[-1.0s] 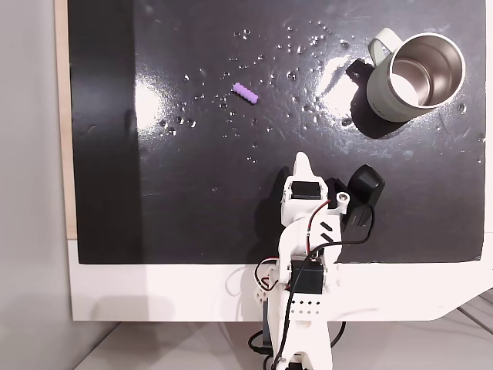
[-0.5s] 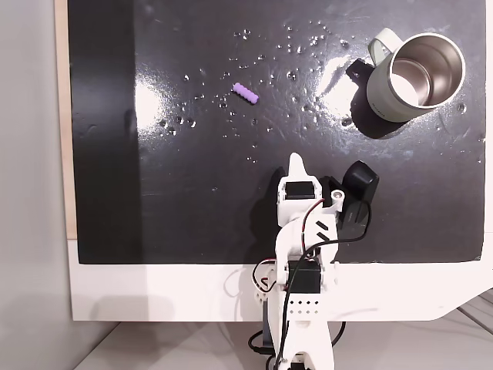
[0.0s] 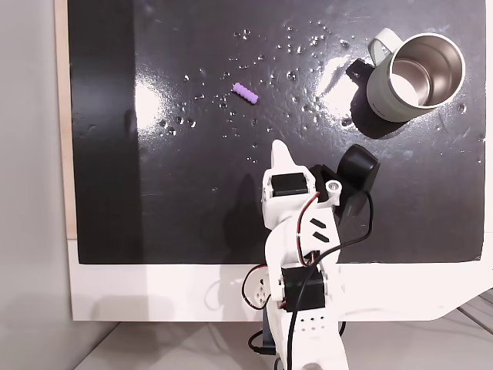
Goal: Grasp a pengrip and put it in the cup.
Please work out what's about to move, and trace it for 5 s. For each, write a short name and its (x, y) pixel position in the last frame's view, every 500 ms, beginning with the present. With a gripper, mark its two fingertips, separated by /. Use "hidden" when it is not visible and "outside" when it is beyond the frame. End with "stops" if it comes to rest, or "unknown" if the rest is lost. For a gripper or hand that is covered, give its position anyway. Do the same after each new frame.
purple pen grip: (246, 93) (246, 93) hidden hidden hidden hidden (292, 67) (377, 82) (430, 87) (430, 78) (423, 82)
gripper: (279, 148)/(279, 148) (230, 119)/(230, 119) (221, 110)/(231, 83) (232, 107)/(243, 84) (242, 106)/(252, 88) (244, 107)/(244, 107) (275, 77)/(275, 77) (384, 92)/(384, 92) (433, 94)/(433, 94) (431, 88)/(439, 81) unknown

